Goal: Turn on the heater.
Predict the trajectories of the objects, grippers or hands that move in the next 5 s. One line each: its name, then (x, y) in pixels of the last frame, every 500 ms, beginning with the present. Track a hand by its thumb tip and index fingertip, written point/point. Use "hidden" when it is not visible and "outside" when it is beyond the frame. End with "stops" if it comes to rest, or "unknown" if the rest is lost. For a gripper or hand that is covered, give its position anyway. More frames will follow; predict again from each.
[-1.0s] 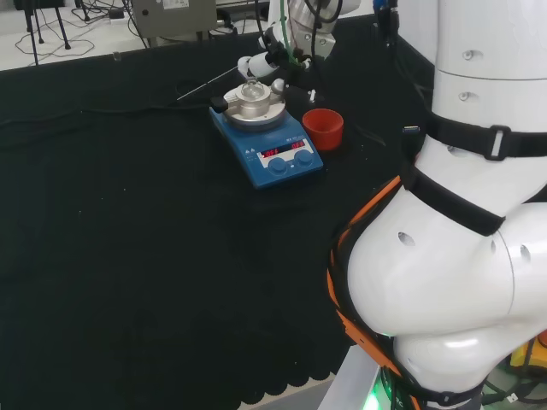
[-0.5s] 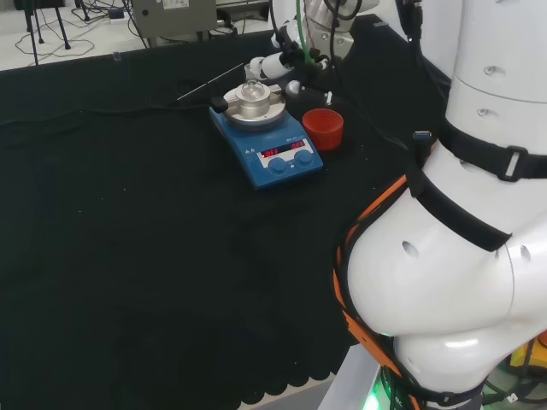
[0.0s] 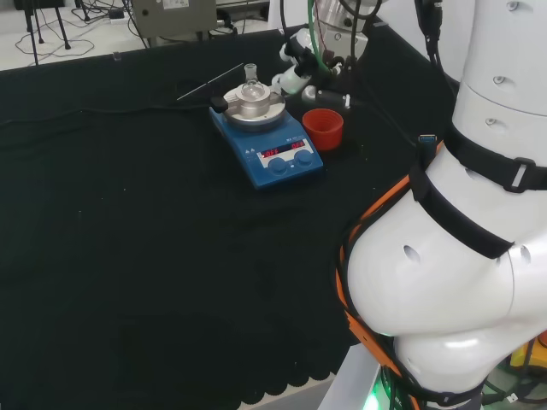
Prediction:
five-fingered robot hand: (276, 85)/(284, 56) (292, 110)/(293, 82) (302, 128)/(298, 103) (303, 142)/(294, 121) (303, 155)/(288, 138) (299, 161)/(283, 145) (296, 167)/(278, 152) (293, 172)/(276, 157) stops

